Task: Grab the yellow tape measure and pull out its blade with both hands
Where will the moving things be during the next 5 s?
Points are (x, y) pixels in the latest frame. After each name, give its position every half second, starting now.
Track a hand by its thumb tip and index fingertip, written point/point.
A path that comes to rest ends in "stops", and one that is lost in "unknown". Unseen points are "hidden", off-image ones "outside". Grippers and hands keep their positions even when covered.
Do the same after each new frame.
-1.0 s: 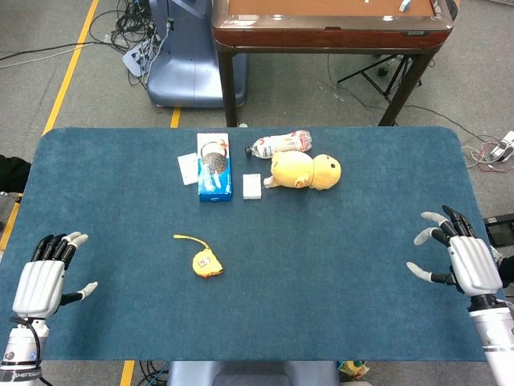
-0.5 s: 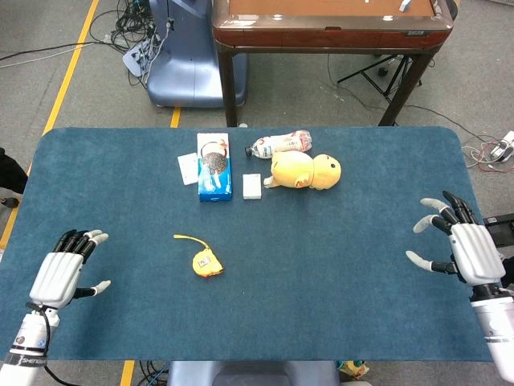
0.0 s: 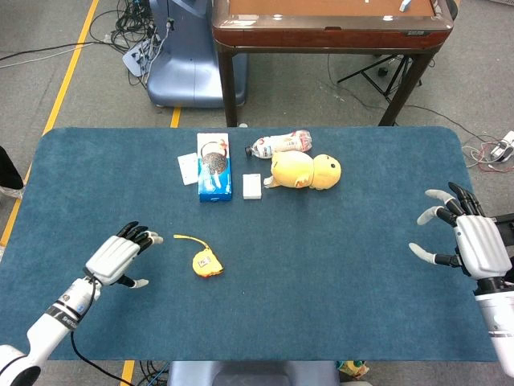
yellow tape measure: (206, 262) (206, 262) (205, 264) (202, 267) (202, 267) (202, 267) (202, 268) (201, 270) (203, 266) (216, 258) (227, 255)
left robot hand: (148, 281)/(161, 240) (192, 282)/(211, 246) (200, 286)/(219, 252) (187, 287)/(204, 253) (189, 285)/(205, 250) (191, 285)/(204, 252) (192, 285)/(204, 254) (194, 286)/(204, 257) (198, 282)/(205, 252) (210, 275)/(219, 243) (221, 273)/(229, 239)
right robot hand: (410, 244)/(418, 223) (414, 248)/(423, 226) (417, 249)/(427, 229) (416, 250)/(426, 230) (417, 251)/(426, 232) (419, 253)/(429, 233) (420, 254)/(430, 234) (420, 255)/(429, 235) (403, 255)/(411, 234) (354, 256)/(357, 233) (312, 259)/(312, 236)

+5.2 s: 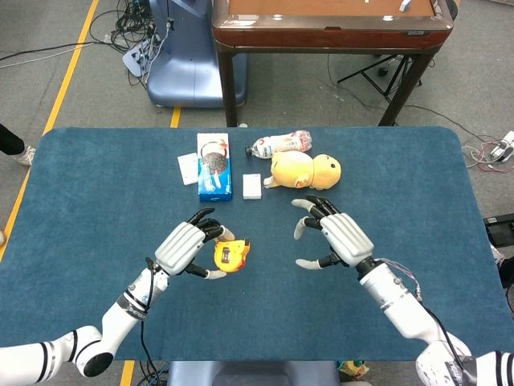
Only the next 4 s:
yellow tape measure: (230, 255) (238, 257) (239, 256) (241, 256) (240, 255) (238, 253) (236, 253) (233, 252) (230, 252)
left robot hand: (225, 273)/(233, 240) (232, 277)/(239, 240) (234, 274)/(242, 240) (236, 274)/(243, 240) (235, 273)/(243, 239) (233, 272)/(240, 237) (231, 271)/(238, 236) (228, 271)/(235, 236) (225, 270)/(231, 236)
right robot hand: (296, 261)/(296, 238) (275, 257)/(274, 233) (261, 259)/(259, 236) (255, 258)/(253, 236) (254, 259)/(252, 237) (255, 258)/(255, 238) (258, 252)/(259, 239) (261, 242)/(263, 237) (264, 240)/(267, 236)

